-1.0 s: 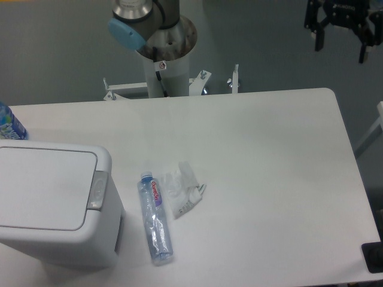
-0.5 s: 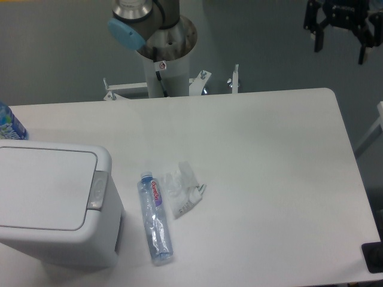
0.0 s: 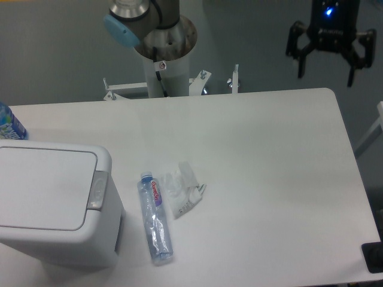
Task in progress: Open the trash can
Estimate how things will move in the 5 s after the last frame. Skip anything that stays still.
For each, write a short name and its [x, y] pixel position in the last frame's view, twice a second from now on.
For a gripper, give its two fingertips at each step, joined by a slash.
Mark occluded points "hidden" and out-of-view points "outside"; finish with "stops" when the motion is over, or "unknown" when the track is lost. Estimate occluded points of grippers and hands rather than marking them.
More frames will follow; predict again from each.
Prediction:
gripper: [349, 84]/[302, 77] [320, 126]/[270, 124] [246, 159]/[198, 161] [188, 196]/[142, 195] [169, 202]/[122, 200] [163, 202]/[117, 200] [155, 199]/[109, 197] [151, 200]/[105, 197] stops

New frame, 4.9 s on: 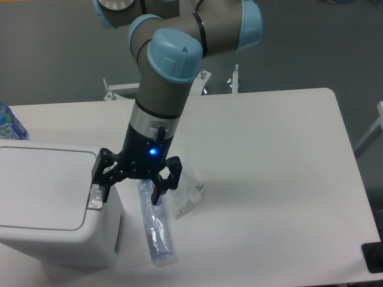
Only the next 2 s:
gripper: [152, 202]/[106, 199] [152, 202]/[106, 199] [151, 202]/[106, 199] [181, 199]/[129, 194] [254, 170]/[205, 165]

